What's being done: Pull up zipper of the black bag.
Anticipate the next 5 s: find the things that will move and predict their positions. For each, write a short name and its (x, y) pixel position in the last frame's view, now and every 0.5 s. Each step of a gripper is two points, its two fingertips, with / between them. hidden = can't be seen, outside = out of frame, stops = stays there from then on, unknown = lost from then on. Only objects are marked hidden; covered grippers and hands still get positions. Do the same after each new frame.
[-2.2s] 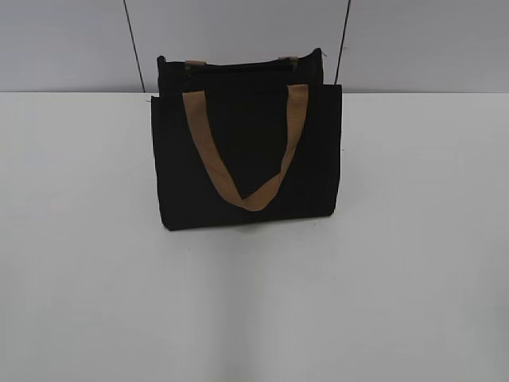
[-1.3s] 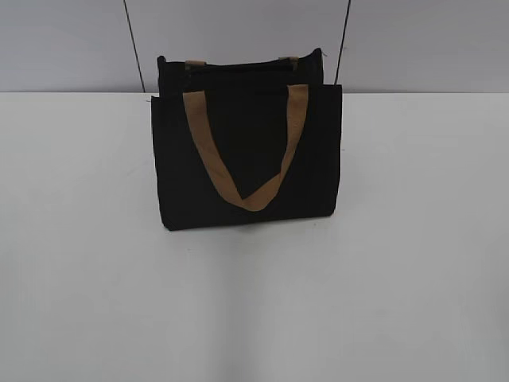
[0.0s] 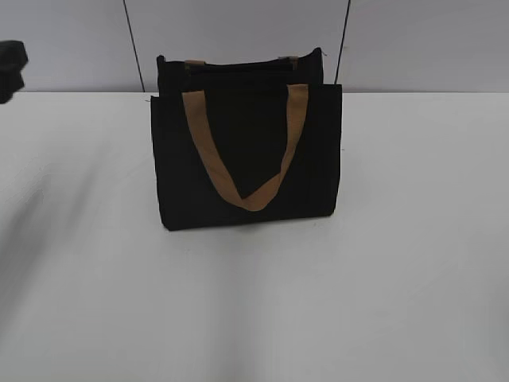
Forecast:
black tote bag with brown handles: (247, 143) (247, 143) (247, 143) (247, 143) (247, 143) (247, 143) (247, 143) (244, 142) (239, 141) (231, 142) (228, 144)
robot's left gripper: outside/(18, 54) (86, 133)/(117, 139) (129, 145)/(149, 156) (157, 147)/(172, 158) (168, 149)/(179, 157) (170, 145)/(179, 151) (172, 148)/(172, 148) (124, 93)/(124, 93) (97, 31)/(97, 31) (89, 16)/(89, 16) (103, 23)/(103, 23)
robot's right gripper: outside outside outside outside outside outside outside outside outside outside (500, 226)/outside

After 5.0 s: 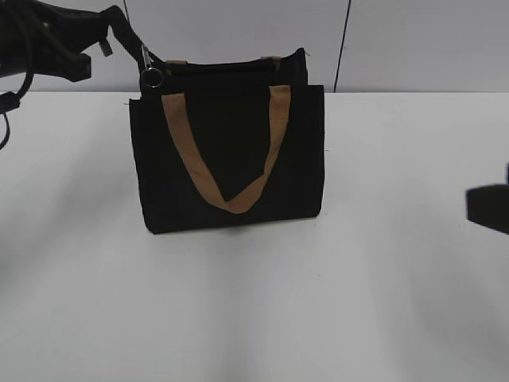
metal zipper pull with ring: (150, 68) (149, 68) (148, 69) (147, 70) (146, 71) (142, 74) (137, 75) (148, 54) (179, 48) (219, 53) (259, 58)
robot's left gripper: (103, 24)/(103, 24) (98, 32)/(98, 32) (98, 33)/(98, 33) (100, 36)/(100, 36) (100, 36)/(100, 36) (100, 36)/(100, 36) (90, 51)/(90, 51) (87, 55)/(87, 55) (82, 64)/(82, 64) (74, 73)/(74, 73) (74, 75)/(74, 75)
robot's right gripper: (479, 213)/outside (291, 82)/(316, 59) (175, 79)/(200, 60) (130, 76)/(154, 56) (142, 89)/(157, 76) (151, 86)/(151, 86) (146, 88)/(146, 88) (159, 58)/(159, 58) (186, 56)/(186, 56) (205, 66)/(205, 66) (277, 59)/(277, 59)

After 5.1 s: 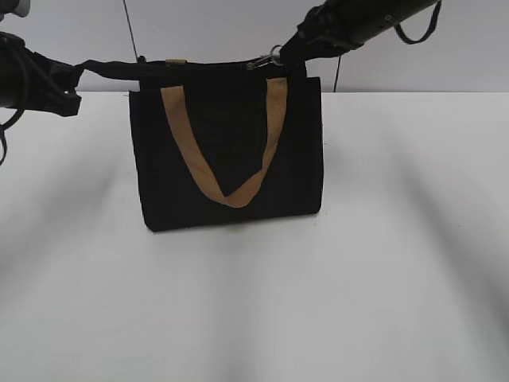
metal zipper pull with ring: (266, 59) (279, 66) (278, 78) stops
robot's left gripper: (73, 75)/(73, 75) (70, 72)/(73, 74) (43, 112)/(85, 119) (37, 117)/(85, 119) outside/(1, 145) outside outside stops
robot's right gripper: (288, 58)/(288, 58) (286, 53)/(288, 52) (283, 95)/(309, 88) (321, 90)/(351, 85) (364, 100)/(399, 92) (483, 250)/outside outside stops

